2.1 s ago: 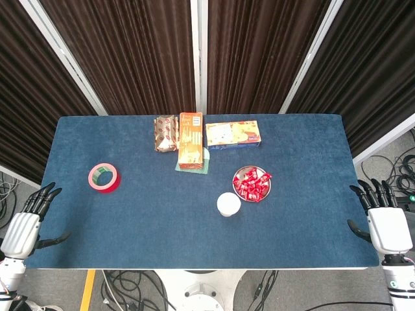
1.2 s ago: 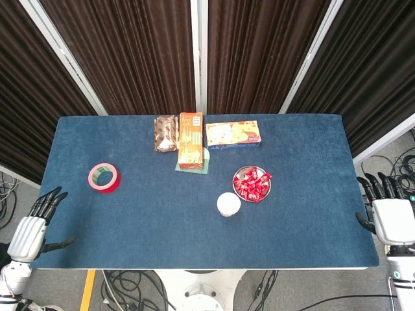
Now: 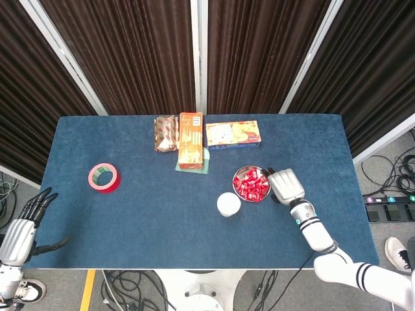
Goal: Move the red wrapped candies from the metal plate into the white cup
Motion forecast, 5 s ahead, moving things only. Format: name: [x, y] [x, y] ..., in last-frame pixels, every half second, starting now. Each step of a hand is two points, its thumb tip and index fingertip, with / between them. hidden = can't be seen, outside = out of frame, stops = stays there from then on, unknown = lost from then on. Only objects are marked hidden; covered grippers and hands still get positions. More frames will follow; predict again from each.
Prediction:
red wrapped candy: [262, 179] [258, 181] [257, 181] [257, 182] hidden hidden hidden hidden hidden hidden [226, 207]
red wrapped candy: [261, 187] [260, 188] [259, 188] hidden hidden hidden hidden hidden [286, 215] stops
red wrapped candy: [254, 197] [254, 197] [254, 197] [253, 197] [252, 196] [250, 209] [251, 216] [251, 216] hidden [251, 216] hidden
red wrapped candy: [255, 191] [255, 191] [254, 191] [254, 192] [252, 192] [248, 199] [253, 205] [253, 205] hidden hidden hidden
left robot hand: [69, 237]/[58, 194] [67, 238]/[57, 193] [67, 236]/[56, 192] [68, 235]/[57, 190] [65, 234]/[55, 189] [67, 233]/[55, 189] [66, 233]/[54, 189] [65, 232]/[52, 188] [58, 232]/[43, 188] [56, 232]/[40, 188] [55, 230]/[39, 187]
right robot hand: [272, 196]/[262, 171] [264, 198]/[253, 173] [262, 198]/[251, 173] [261, 196]/[251, 174] [259, 193]/[250, 175] [256, 193]/[252, 180] [255, 193]/[252, 183] [249, 192]/[244, 178] [235, 203]/[227, 191] [230, 205]/[220, 191] [233, 204]/[221, 188]

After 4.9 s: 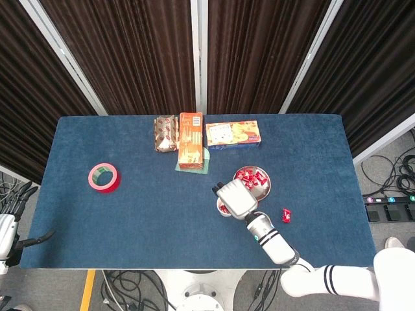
right robot hand: [226, 205]/[213, 189] [265, 196]/[255, 183] [283, 213]/[275, 198] [284, 218]/[274, 204] [283, 219]/[274, 206] [282, 219]/[273, 209] [279, 217]/[271, 207] [284, 218]/[276, 207] [281, 221]/[269, 203] [281, 221]/[271, 207] [281, 221]/[271, 208]

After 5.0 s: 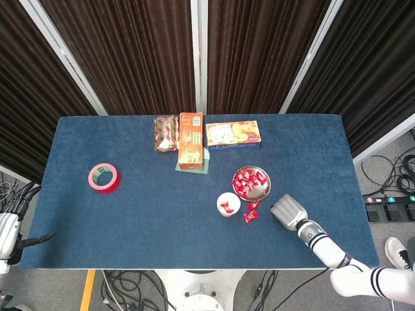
left robot hand: [56, 230]/[41, 187] [55, 230]/[40, 187] [55, 229]/[39, 187] [54, 230]/[38, 186] [51, 232]/[35, 188] [47, 231]/[30, 187] stops
right robot hand: [281, 221]/[271, 208] [279, 220]/[270, 211] [278, 218]/[269, 209] [266, 207]/[258, 196] [236, 200]/[227, 189] [226, 202]/[215, 188] [250, 207]/[241, 194] [252, 215]/[243, 203] [251, 216]/[243, 206] stops

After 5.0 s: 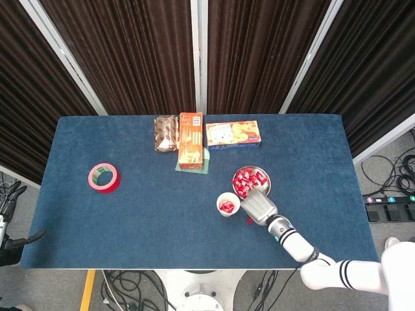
red wrapped candy: [252, 218] [250, 207] [230, 203] stops
red wrapped candy: hidden hidden hidden hidden [253, 205] [253, 205] [252, 205] [252, 205] [250, 203] [246, 199] [233, 199]
right robot hand: [251, 217]/[243, 208] [250, 207]/[241, 196] [231, 201]/[221, 189] [238, 201]/[227, 188] [253, 202]/[245, 189] [253, 205]/[246, 193] [252, 205]/[245, 195] [251, 205]/[245, 196] [249, 204]/[243, 194] [247, 199]/[240, 190] [233, 198]/[225, 188]

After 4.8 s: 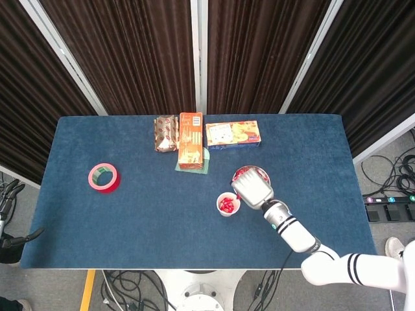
red wrapped candy: [239, 194] [224, 206] stops
right robot hand: [240, 194]/[232, 185] [224, 203]/[214, 193] [231, 198]/[218, 183] [261, 185]/[254, 170] [254, 185]/[246, 171] [248, 186]/[240, 174] [247, 186]/[238, 173] [245, 189]/[237, 177] stops

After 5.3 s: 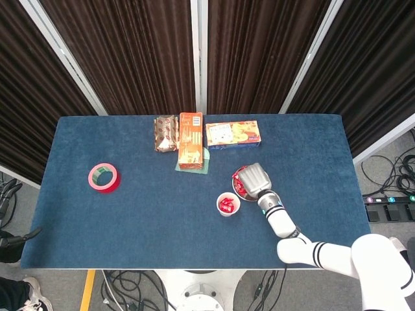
right robot hand: [246, 185]/[239, 175] [243, 186]/[234, 175] [230, 201]/[220, 189] [237, 192]/[225, 177] [247, 183]/[237, 168] [254, 180]/[247, 167] [252, 182]/[244, 169] [249, 183]/[241, 172] [247, 184]/[239, 173] [249, 183]/[241, 173] [250, 180]/[242, 170]

